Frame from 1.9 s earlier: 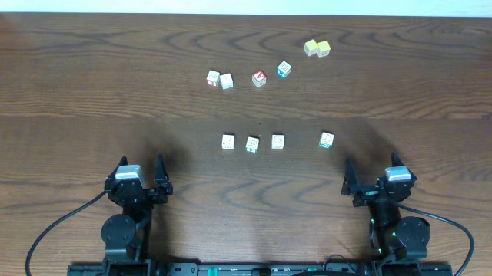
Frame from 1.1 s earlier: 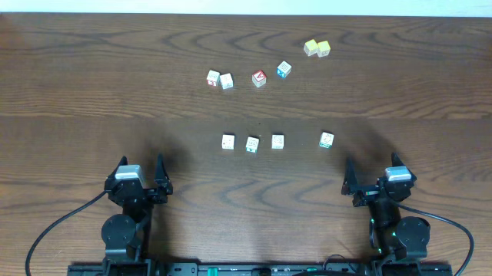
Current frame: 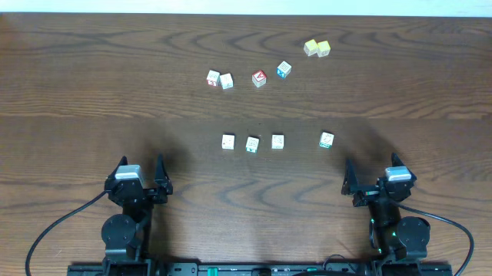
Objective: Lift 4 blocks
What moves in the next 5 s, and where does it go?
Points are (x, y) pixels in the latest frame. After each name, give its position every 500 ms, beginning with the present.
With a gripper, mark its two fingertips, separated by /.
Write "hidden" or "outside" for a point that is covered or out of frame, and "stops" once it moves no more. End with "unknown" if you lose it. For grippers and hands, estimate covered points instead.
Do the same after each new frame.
robot's left gripper: (131, 157)/(162, 156) (131, 157)/(162, 156) (131, 157)/(162, 156) (131, 157)/(162, 156) (131, 157)/(162, 156) (131, 157)/(162, 156) (131, 157)/(162, 156) (131, 157)/(162, 156) (131, 157)/(162, 156) (151, 154)/(179, 159) (174, 156)/(198, 177)

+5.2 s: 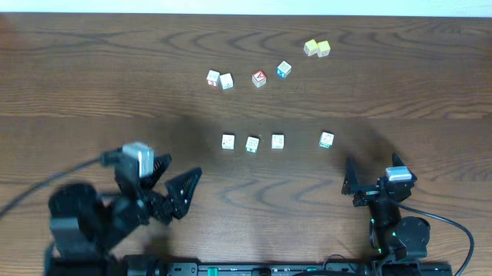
white block with green side: (326, 140) (326, 140) (326, 140) (326, 140) (326, 140) (326, 140) (326, 140) (326, 140) (324, 142) (320, 146) (317, 150)
robot's left gripper: (170, 155)/(196, 169) (158, 163)/(186, 159) stops
robot's right gripper: (349, 158)/(391, 154) (347, 155)/(388, 147) (352, 172)/(380, 146) (336, 131)/(373, 130) (320, 135)/(354, 142) (321, 131)/(344, 137) (317, 133)/(338, 138) (319, 140)/(335, 142) (316, 143)/(327, 143) (302, 154)/(311, 153) (309, 152)/(320, 152)

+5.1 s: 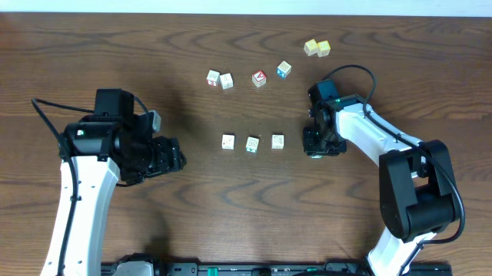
white picture block: (278, 142) (278, 142) (278, 142) (278, 142) (278, 142) (278, 142) hidden hidden hidden (302, 153) (303, 151)
robot's right gripper: (310, 152)/(321, 152) (309, 153)/(324, 153) (306, 127)/(325, 128) (276, 132)/(299, 132) (271, 141)/(291, 142) (270, 142)/(287, 142) (273, 141)/(287, 140) (275, 142)/(285, 141) (285, 155)/(294, 154) (299, 152)/(308, 152) (296, 150)/(307, 151)

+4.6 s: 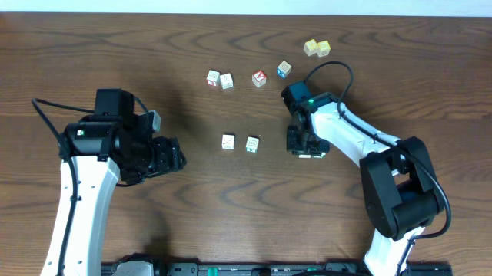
white block with teal side: (252, 144) (252, 144) (252, 144) (252, 144) (252, 144) (252, 144) (252, 144) (266, 147) (277, 150) stops
robot's right gripper: (300, 151)/(309, 151) (295, 150)/(307, 151) (292, 144)/(306, 144) (293, 143)/(306, 143) (264, 128)/(280, 126) (243, 141)/(260, 142) (247, 144)/(263, 146) (256, 147)/(265, 147) (276, 150)/(285, 150) (273, 153)/(289, 153) (261, 129)/(283, 128)

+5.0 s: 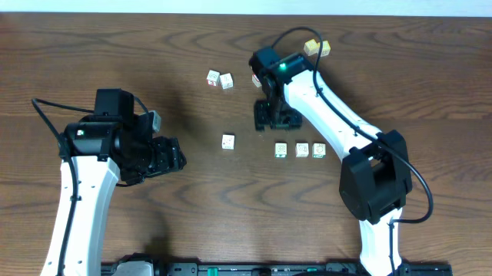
white picture block: (228, 142) (228, 142) (234, 142) (244, 142) (251, 144) (255, 148) (259, 151) stops
robot's left gripper: (159, 166)/(186, 159) (159, 166)/(186, 159) (159, 166)/(186, 159) (159, 166)/(186, 159) (159, 166)/(186, 159) (159, 166)/(186, 159) (159, 166)/(186, 159) (159, 166)/(186, 159) (159, 166)/(186, 159) (159, 161)/(186, 155) (169, 152)/(194, 146)
robot's right gripper: (261, 129)/(283, 128) (216, 129)/(239, 128) (220, 137)/(243, 136) (228, 142)/(240, 142) (265, 145)/(273, 146) (265, 149)/(274, 149) (253, 153)/(265, 152) (257, 141)/(278, 141) (348, 106)/(368, 111) (350, 146)/(350, 146) (341, 154)/(341, 154)

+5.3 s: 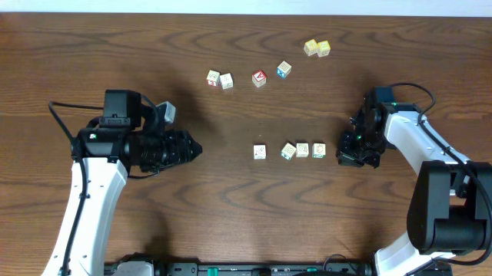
white block with green side: (319, 150) (319, 150) (319, 150) (315, 149) (315, 149) (314, 149) (311, 148) (307, 148) (302, 148) (297, 149) (296, 150)
white picture block: (302, 150) (302, 150) (302, 150) (302, 150) (302, 150) (302, 150) (301, 150) (295, 150) (290, 151) (285, 151) (284, 151)
white block with teal side: (288, 151) (288, 151) (288, 151) (288, 151) (288, 151) (288, 151) (287, 151) (284, 151) (279, 152) (274, 153) (273, 153)
robot's left gripper: (184, 153)/(202, 149) (205, 156)/(206, 156) (230, 152)/(231, 152) (232, 161)/(233, 161) (236, 156)/(237, 155) (238, 155)/(239, 154) (238, 155)/(239, 154) (238, 155)/(239, 154) (245, 157)/(246, 157) (248, 151)/(249, 150) (250, 150)/(252, 149)
robot's right gripper: (340, 162)/(340, 162) (337, 158)/(337, 158) (329, 155)/(329, 155) (323, 152)/(323, 152) (327, 149)/(327, 149) (323, 147)/(323, 147) (319, 147)/(319, 147) (312, 147)/(312, 147) (310, 148)/(310, 148) (305, 149)/(305, 149) (303, 151)/(303, 151)

